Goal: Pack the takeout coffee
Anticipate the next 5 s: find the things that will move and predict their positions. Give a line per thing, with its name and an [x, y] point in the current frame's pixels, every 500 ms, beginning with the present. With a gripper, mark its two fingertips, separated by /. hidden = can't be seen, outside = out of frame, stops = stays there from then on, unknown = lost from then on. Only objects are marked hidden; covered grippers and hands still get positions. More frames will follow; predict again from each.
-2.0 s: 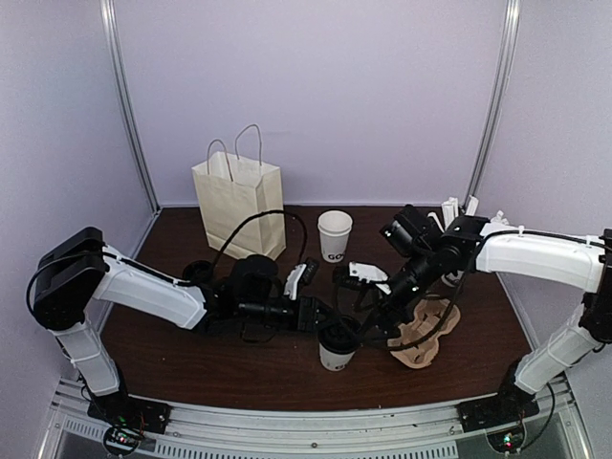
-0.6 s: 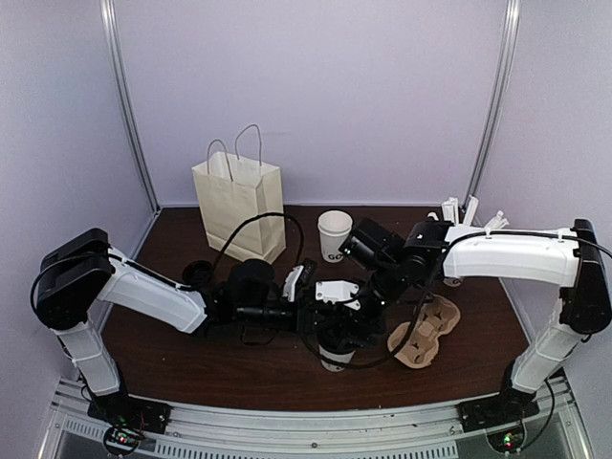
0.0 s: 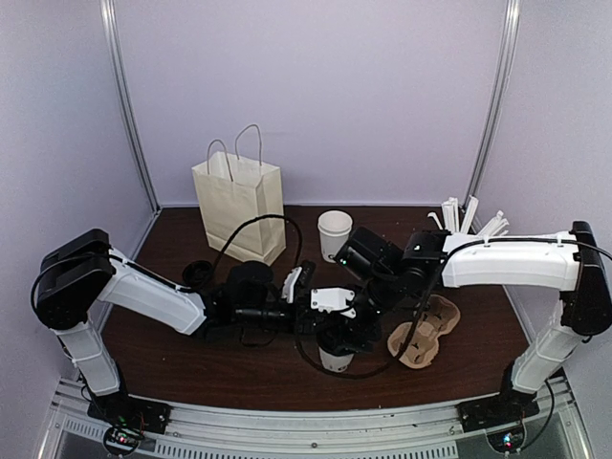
robot's left gripper: [330, 324]/[337, 324] [329, 324]/[337, 324] [331, 324]/[338, 324] [331, 324]/[338, 324] [330, 325]/[338, 325] [328, 323]/[337, 325] [311, 319]/[325, 326] [315, 339]/[328, 342] [300, 332]/[315, 336] [316, 323]/[330, 325] [327, 330]/[338, 331]
robot's right gripper: [335, 356]/[335, 321] [335, 356]/[336, 320] [334, 351]/[337, 319] [335, 353]/[337, 320] [333, 359]/[335, 324] [342, 336]/[341, 292] [374, 326]/[377, 297] [372, 334]/[375, 328] [370, 332]/[373, 328] [368, 331]/[371, 329] [368, 337]/[370, 336]

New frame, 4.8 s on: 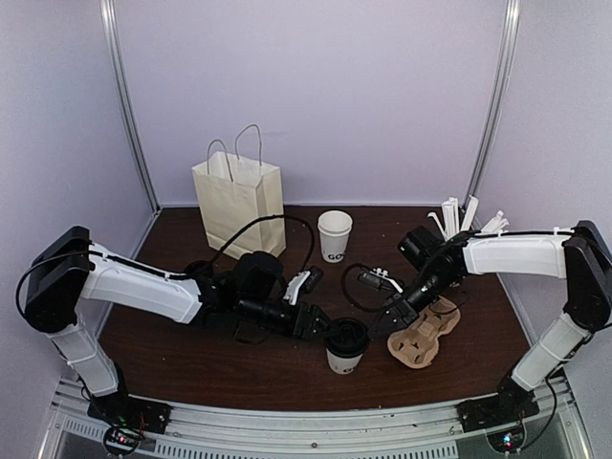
robot's left gripper: [325, 330]/[337, 331] [327, 332]/[336, 331] [330, 311]/[346, 315] [329, 312]/[346, 336] [345, 313]/[355, 345] [351, 320]/[359, 350] [351, 319]/[358, 351] [348, 314]/[357, 353] [349, 312]/[359, 351] [344, 313]/[355, 348] [341, 314]/[351, 345]
robot's right gripper: [369, 336]/[371, 334] [368, 339]/[369, 340] [367, 317]/[372, 313] [399, 285]/[398, 264] [433, 291]/[432, 264] [432, 293]/[429, 265] [431, 293]/[429, 265] [431, 294]/[428, 266] stops

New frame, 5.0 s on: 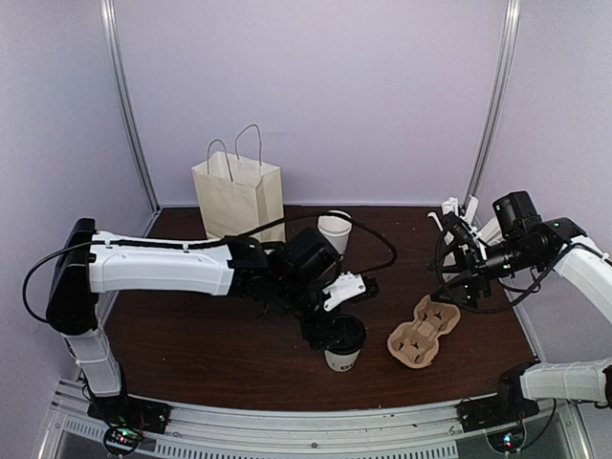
white coffee cup with black lid: [342, 343] [343, 343] [343, 343] [343, 343] [343, 343] [347, 343] [348, 342] [297, 325] [213, 298] [175, 295] [170, 302]
robot's left gripper: [339, 314]/[349, 345] [296, 315]/[304, 349] [327, 339]/[303, 373] [331, 308]/[333, 349] [332, 316]/[347, 354] [338, 316]/[352, 354] [341, 316]/[355, 353] [307, 299]/[326, 336] [186, 264]/[219, 281] [151, 287]/[186, 292] [147, 286]/[184, 290]
robot's right gripper: [432, 297]/[427, 269] [439, 297]/[423, 274] [443, 299]/[423, 277] [442, 301]/[423, 280] stops

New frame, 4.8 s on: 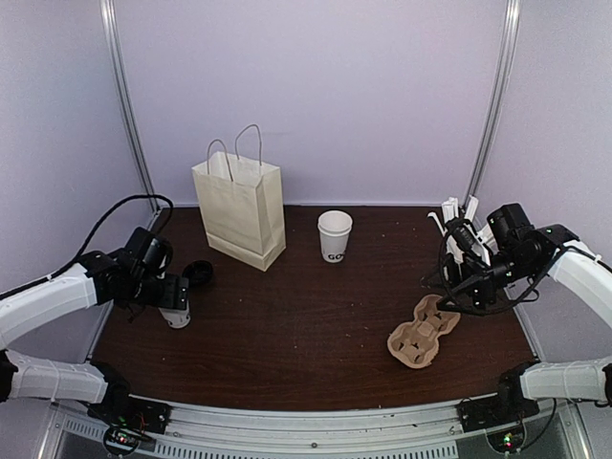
cream paper bag with handles: [241, 209] [241, 209] [241, 209] [241, 209] [255, 221] [276, 253] [264, 271] [256, 273] [254, 273] [258, 272] [293, 276]
robot's left gripper: [149, 290]/[186, 294] [142, 266]/[179, 269] [193, 192]/[219, 199] [220, 167]/[242, 168] [253, 163]/[254, 163] [295, 201]/[295, 201] [251, 212]/[284, 223] [177, 211]/[213, 228] [146, 174]/[179, 190] [175, 189]/[201, 201] [197, 204]/[213, 221]
robot's right gripper: [438, 306]/[422, 284] [438, 306]/[422, 284] [437, 306]/[422, 283] [438, 306]/[423, 283] [438, 308]/[424, 285] [438, 308]/[424, 285] [435, 302]/[423, 282] [381, 251]/[382, 229] [291, 227]/[303, 207] [279, 215]/[279, 215] [304, 224]/[304, 224]

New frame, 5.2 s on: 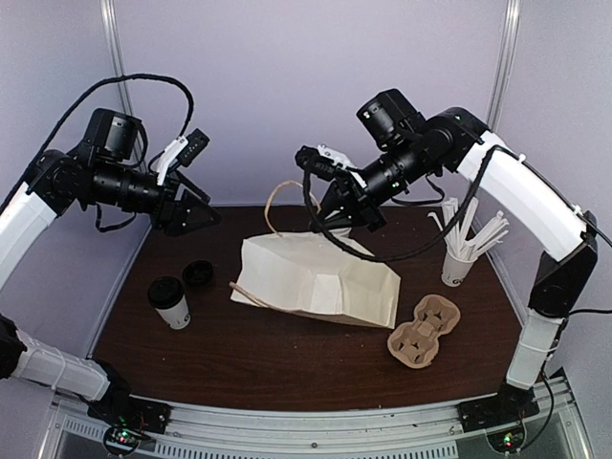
cream paper bag with handles: [316, 280] [295, 309] [308, 309] [308, 310] [306, 305] [301, 303] stops
brown cardboard cup carrier: [423, 332] [423, 332] [423, 332] [423, 332] [423, 332] [423, 332] [423, 332] [423, 332] [423, 331] [423, 331] [425, 316]
robot's left gripper: [209, 202]/[221, 220] [259, 222]/[262, 243] [270, 239]/[272, 252] [279, 255]/[279, 261] [280, 259]/[280, 260] [271, 254]/[271, 254] [268, 258]/[268, 259] stops
robot's right gripper: [313, 229]/[313, 229] [314, 246]/[314, 246] [315, 255]/[315, 255] [315, 255]/[315, 255] [321, 256]/[318, 250] [423, 276]/[422, 259] [440, 319]/[437, 306] [437, 335]/[427, 321] [430, 334]/[419, 319] [430, 334]/[420, 322] [430, 335]/[424, 326]

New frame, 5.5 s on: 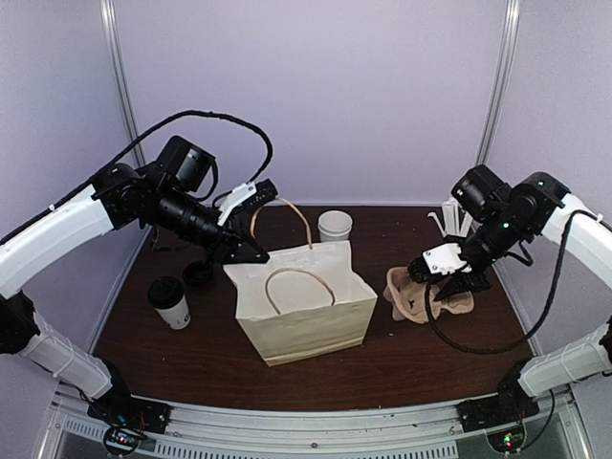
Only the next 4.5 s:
cream paper bag with handles: [301, 302] [304, 303] [322, 303] [329, 304] [330, 306] [334, 310] [339, 312] [341, 311] [344, 311] [347, 312]
brown cardboard cup carrier: [427, 294] [385, 197] [335, 186] [320, 217] [325, 253] [330, 277] [335, 284] [339, 287] [346, 290] [348, 296]
robot's left gripper: [267, 259]/[267, 259] [280, 255]/[280, 256] [298, 255]/[298, 255] [301, 249]/[301, 250] [301, 250]/[301, 250] [300, 251]/[301, 251] [284, 249]/[292, 254] [278, 260]/[287, 264] [276, 261]/[285, 265] [278, 264]/[286, 269]
robot's right gripper: [436, 299]/[431, 286] [409, 203]/[405, 190] [345, 191]/[340, 182] [331, 223]/[326, 213] [337, 257]/[332, 246] [337, 287]/[333, 275] [338, 284]/[334, 270] [346, 289]/[342, 275] [356, 294]/[351, 280] [354, 298]/[350, 285]

